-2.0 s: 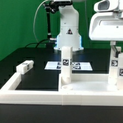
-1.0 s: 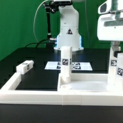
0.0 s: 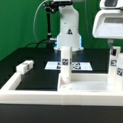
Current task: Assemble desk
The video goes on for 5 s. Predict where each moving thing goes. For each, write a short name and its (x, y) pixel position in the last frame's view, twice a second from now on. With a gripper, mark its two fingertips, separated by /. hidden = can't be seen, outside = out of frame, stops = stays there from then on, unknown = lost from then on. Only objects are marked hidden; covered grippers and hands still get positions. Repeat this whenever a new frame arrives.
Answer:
white desk leg: (66, 64) (66, 64) (66, 64) (66, 64) (68, 60) (66, 61) (65, 62) (64, 63) stops
white desk leg: (114, 65) (114, 65) (114, 65) (114, 65) (114, 65) (113, 64) (111, 64) (110, 64) stops
white desk leg: (121, 72) (121, 72) (121, 72) (121, 72) (114, 71) (116, 71) (118, 70) (119, 70) stops
white desk tabletop: (91, 85) (91, 85) (91, 85) (91, 85) (87, 82) (88, 82) (88, 83) stops
gripper: (117, 55)/outside (115, 56)/outside (119, 56)/outside (119, 56)/outside (112, 55)/(122, 57) (106, 45)/outside (86, 29)/(109, 29) (63, 37)/(84, 38) (56, 36)/(78, 36) (36, 39)/(55, 39) (17, 47)/(35, 47)

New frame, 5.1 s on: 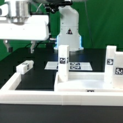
white desk leg: (25, 67) (25, 67) (25, 67) (25, 67) (25, 67) (25, 67) (25, 67) (25, 65) (26, 53) (24, 54) (22, 55)
gripper: (13, 51)/(30, 51) (13, 54)/(30, 54) (9, 61)/(24, 62) (11, 62)/(26, 63) (13, 62)/(28, 63) (12, 65)/(27, 67) (16, 67)/(28, 69) (18, 67)/(25, 67) (19, 53)/(26, 53) (17, 54)/(25, 54) (16, 50)/(24, 51)

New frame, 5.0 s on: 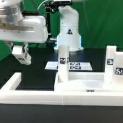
white desk leg: (22, 55) (22, 54) (28, 54) (37, 54) (47, 53) (59, 52) (67, 52) (62, 53) (60, 54) (60, 55) (61, 58)
gripper: (16, 50)/(24, 51) (19, 44)/(28, 44) (22, 45)/(31, 46) (37, 41)/(47, 42) (54, 39)/(64, 40) (64, 39)/(75, 40) (63, 37)/(73, 38) (58, 37)/(69, 38) (54, 40)/(65, 41) (55, 41)/(65, 42) (58, 43)/(68, 43)

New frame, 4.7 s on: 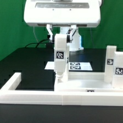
white desk leg: (60, 56) (62, 60) (63, 64) (63, 66) (63, 66) (63, 66) (63, 66) (63, 66) (63, 66) (60, 68) (59, 67)
gripper: (56, 42)/(66, 42) (59, 46)/(70, 46) (59, 51)/(69, 51) (59, 54)/(69, 55) (56, 54)/(72, 55) (52, 49)/(75, 50) (50, 43)/(75, 43) (49, 50)/(73, 50) (51, 52)/(74, 53) (55, 52)/(65, 52) (55, 52)/(65, 52)

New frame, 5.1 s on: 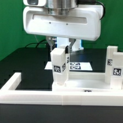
white desk leg: (59, 67) (58, 66) (59, 66) (63, 66) (64, 66) (64, 66) (64, 66) (64, 66) (64, 66) (63, 66) (63, 66)
white desk leg: (64, 62) (66, 62) stops
white desk leg: (111, 64) (114, 65) stops
gripper: (56, 51)/(66, 52) (58, 51)/(65, 53) (60, 50)/(64, 53) (73, 52)/(71, 54) (73, 50)/(70, 54) (67, 50)/(75, 55) (61, 49)/(78, 53) (55, 51)/(77, 54) (58, 52)/(72, 54) (60, 53)/(70, 54) (60, 52)/(68, 54)

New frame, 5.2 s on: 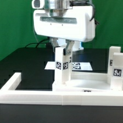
white desk leg: (62, 66) (63, 66) (63, 67) (63, 67) (63, 67) (63, 67) (63, 67) (63, 67) (64, 68) stops
white desk leg: (67, 62) (66, 62) (64, 63) (63, 63) (63, 63) (63, 63) (63, 63) (63, 63) (62, 63) stops
white desk leg: (114, 65) (113, 65) (111, 64) (109, 64) (109, 64) (109, 64) (109, 64) (109, 64) (107, 63) (106, 63) (106, 63)
white desk leg: (117, 72) (118, 71) (119, 70) (119, 70) (119, 70) (119, 70) (119, 70) (118, 70) (118, 69) stops
gripper: (59, 53)/(66, 54) (60, 52)/(65, 55) (62, 53)/(61, 55) (63, 52)/(63, 56) (58, 52)/(68, 57) (53, 52)/(72, 55) (54, 54)/(73, 55) (58, 55)/(68, 55) (60, 55)/(67, 56) (61, 55)/(65, 57) (57, 54)/(71, 58)

